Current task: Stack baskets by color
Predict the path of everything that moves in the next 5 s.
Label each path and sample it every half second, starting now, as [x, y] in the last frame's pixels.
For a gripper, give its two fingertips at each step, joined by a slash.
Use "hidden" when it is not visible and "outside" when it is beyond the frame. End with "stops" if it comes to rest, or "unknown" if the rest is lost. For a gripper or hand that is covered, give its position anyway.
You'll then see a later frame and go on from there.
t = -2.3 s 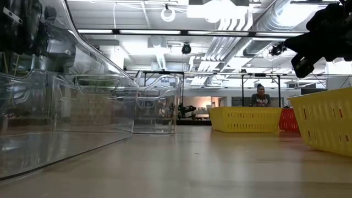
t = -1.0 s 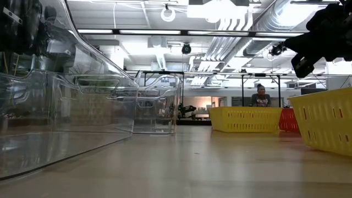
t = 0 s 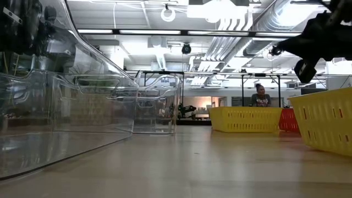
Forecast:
red slotted basket: [308, 120] [308, 120] [308, 120] [308, 120] [308, 120] [308, 120] [308, 120] [308, 120] [308, 120] [307, 102] [264, 68]
robot's left gripper: [81, 27]/[81, 27] [81, 27]/[81, 27] [81, 27]/[81, 27] outside outside outside outside stops
robot's right gripper: [277, 47]/[277, 48] [279, 11]/[279, 11] outside outside outside outside [284, 72]/[294, 73] [290, 108]/[304, 108] [293, 116]/[304, 115] [301, 106]/[301, 106] [252, 48]/[252, 48]

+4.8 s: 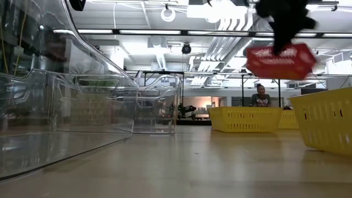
red slotted basket: [281, 62] [238, 78] [233, 101] [229, 103] [230, 108] [231, 116] stops
robot's right gripper: [275, 54]/[275, 54] [244, 76]/[244, 76] [239, 98]/[239, 98] [237, 100]/[237, 100] [236, 100]/[235, 99] [246, 81]/[244, 81] [257, 46]/[258, 59] outside/[238, 12] outside/[238, 11] outside/[244, 12] outside

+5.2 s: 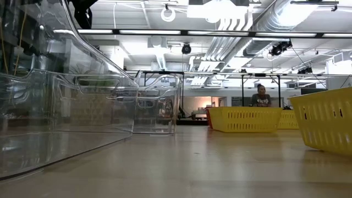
red slotted basket: hidden hidden hidden hidden hidden [238, 67] [232, 92] [232, 99] [231, 103] stops
robot's right gripper: outside outside outside outside [256, 18]/[256, 18] [239, 64]/[239, 64] [228, 86]/[228, 86] [228, 92]/[228, 92] [229, 92]/[227, 91] [226, 72]/[226, 74] [220, 79]/[220, 79]

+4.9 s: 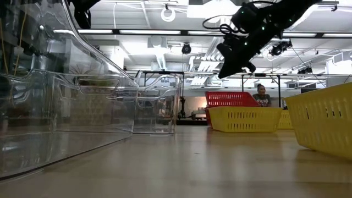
red slotted basket: [231, 103] [232, 105] [232, 114] stops
yellow slotted basket: [245, 119] [245, 119] [245, 119] [245, 119] [245, 119] [245, 119] [245, 119] [245, 112] [246, 94] [247, 75] [225, 41]
robot's right gripper: [219, 77]/[219, 77] [221, 92]/[221, 92] [217, 74]/[217, 74] [243, 12]/[243, 12] [247, 3]/[247, 3] outside [254, 58]/[252, 64] [261, 115]/[254, 111] [264, 118]/[264, 118] [254, 61]/[254, 61] [227, 26]/[227, 26]

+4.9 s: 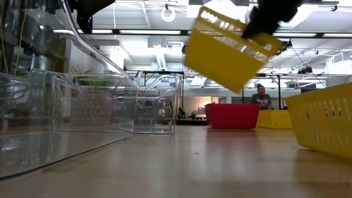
yellow slotted basket: [230, 48] [205, 12] [206, 10] [209, 5] [215, 11] [251, 56] [280, 94] [279, 102] [279, 114] [279, 117] [279, 117]
robot's right gripper: [243, 40]/[243, 40] outside outside outside [215, 7]/[215, 7] [265, 67]/[265, 67] [266, 93]/[266, 93] [264, 105]/[264, 105] [262, 106]/[267, 105] [253, 76]/[265, 77] [226, 17]/[232, 29]

